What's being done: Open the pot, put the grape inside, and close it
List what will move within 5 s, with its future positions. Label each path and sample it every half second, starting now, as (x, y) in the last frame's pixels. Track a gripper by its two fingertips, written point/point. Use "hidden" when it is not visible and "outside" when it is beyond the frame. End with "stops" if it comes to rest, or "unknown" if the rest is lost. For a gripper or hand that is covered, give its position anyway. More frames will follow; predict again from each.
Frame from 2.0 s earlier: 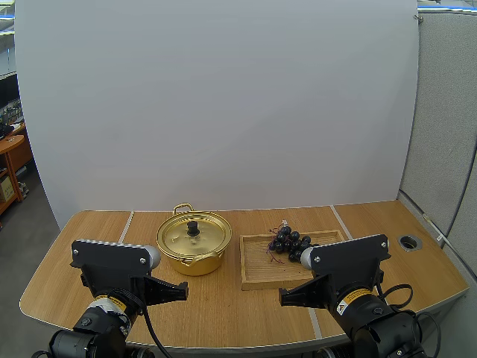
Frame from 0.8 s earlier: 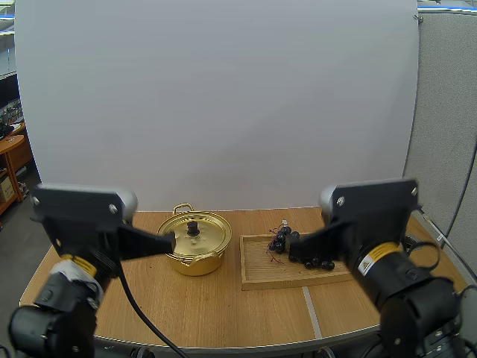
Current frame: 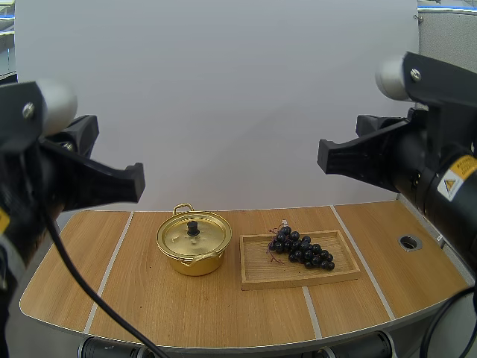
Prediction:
gold pot lid with black knob: (194, 234) (194, 234) (194, 234) (194, 234) (194, 234) (194, 234) (194, 234) (194, 234) (194, 234) (192, 220) (186, 146)
left gripper: (95, 120)/(85, 119) (124, 122)/(116, 121) (144, 165)/(137, 164) (158, 192)/(136, 185) (170, 209)/(120, 190) (184, 208)/(147, 190) (197, 219)/(171, 206) (198, 235)/(178, 221) (199, 237)/(183, 227) (195, 219)/(188, 215) (189, 145)/(180, 141)
right gripper: (359, 120)/(367, 119) (355, 128)/(362, 128) (326, 182)/(336, 181) (314, 193)/(342, 189) (301, 189)/(362, 183) stops

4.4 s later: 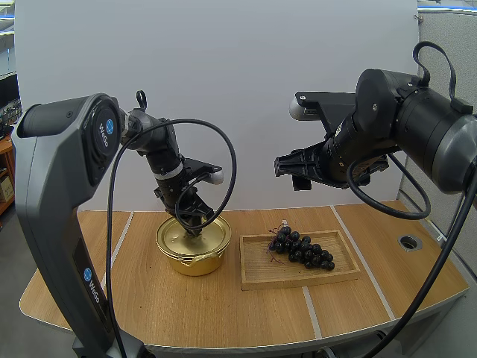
gold pot lid with black knob: (194, 234) (187, 161) (180, 88) (175, 29) hidden hidden hidden hidden hidden hidden hidden
left gripper: (197, 234)/(189, 230) (190, 160)/(182, 155) (183, 85)/(174, 81) (178, 25)/(168, 22) outside outside outside outside outside outside outside
right gripper: (301, 189)/(362, 183) (301, 189)/(362, 183) (301, 189)/(362, 183) (300, 191)/(359, 185) (296, 205)/(340, 191) (292, 218)/(322, 199) (291, 232)/(315, 217) (292, 248)/(311, 233) (293, 258)/(309, 243) (293, 261)/(306, 247) (293, 258)/(303, 245)

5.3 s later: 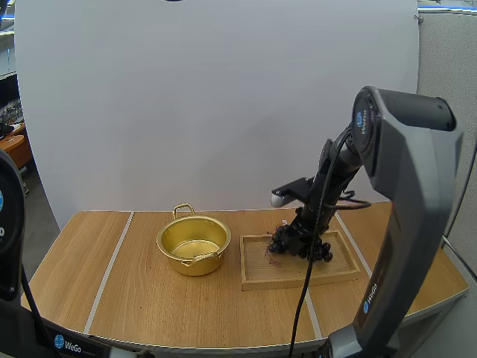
bunch of dark grapes: (299, 244) (277, 208) (250, 196) (214, 219) (198, 227) (195, 226) (192, 226) (191, 234) (193, 242) stops
right gripper: (293, 253)/(303, 240) (271, 218)/(281, 206) (243, 206)/(254, 194) (207, 228)/(217, 216) (190, 236)/(200, 224) (185, 234)/(196, 223) (182, 234)/(193, 223) (184, 243)/(195, 231) (186, 251)/(197, 240) (185, 251)/(202, 238) (182, 239)/(205, 225)

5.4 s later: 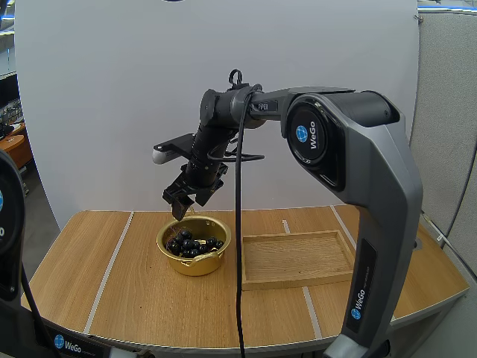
gold pot lid with black knob: hidden hidden hidden hidden hidden hidden (139, 0) (161, 51) (183, 154) (188, 193) (192, 217)
left gripper: outside outside outside outside outside outside outside (165, 49)/(154, 45) (187, 152)/(177, 148) (192, 191)/(183, 187) (196, 215)/(188, 211)
right gripper: (178, 219)/(202, 205) (181, 185)/(201, 173) (225, 106)/(253, 97) (270, 26)/(306, 21) (313, 97)/(347, 78) (297, 172)/(330, 158) (280, 246)/(313, 237) (280, 246)/(313, 237) (285, 230)/(318, 223) stops

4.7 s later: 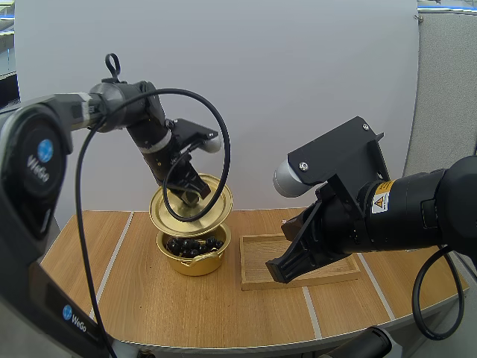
gold pot lid with black knob: (191, 206) (193, 225) (194, 231) stops
left gripper: (195, 204)/(186, 199) (197, 223)/(189, 218) (197, 230)/(190, 225) (197, 233)/(189, 229) (202, 233)/(182, 221) (201, 187)/(177, 172) (173, 116)/(145, 103) (130, 47)/(94, 39) (95, 45)/(58, 41) (79, 120)/(55, 121) (105, 142)/(92, 142)
right gripper: (285, 229)/(317, 222) (285, 229)/(317, 222) (285, 229)/(317, 222) (285, 230)/(317, 222) (285, 230)/(317, 222) (285, 230)/(317, 222) (285, 230)/(317, 223) (284, 231)/(317, 223) (284, 224)/(315, 218) (291, 194)/(316, 190) (320, 158)/(332, 157)

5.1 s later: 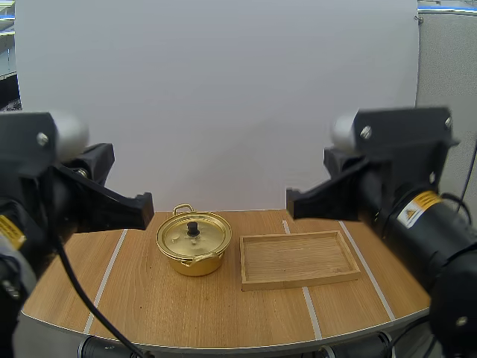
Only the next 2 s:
left gripper: (111, 148)/(99, 148) (128, 209)/(121, 208) (142, 240)/(135, 239) (142, 255)/(136, 255) (142, 257)/(136, 257)
right gripper: (326, 154)/(335, 153) (317, 220)/(324, 219) (316, 257)/(322, 257) stops

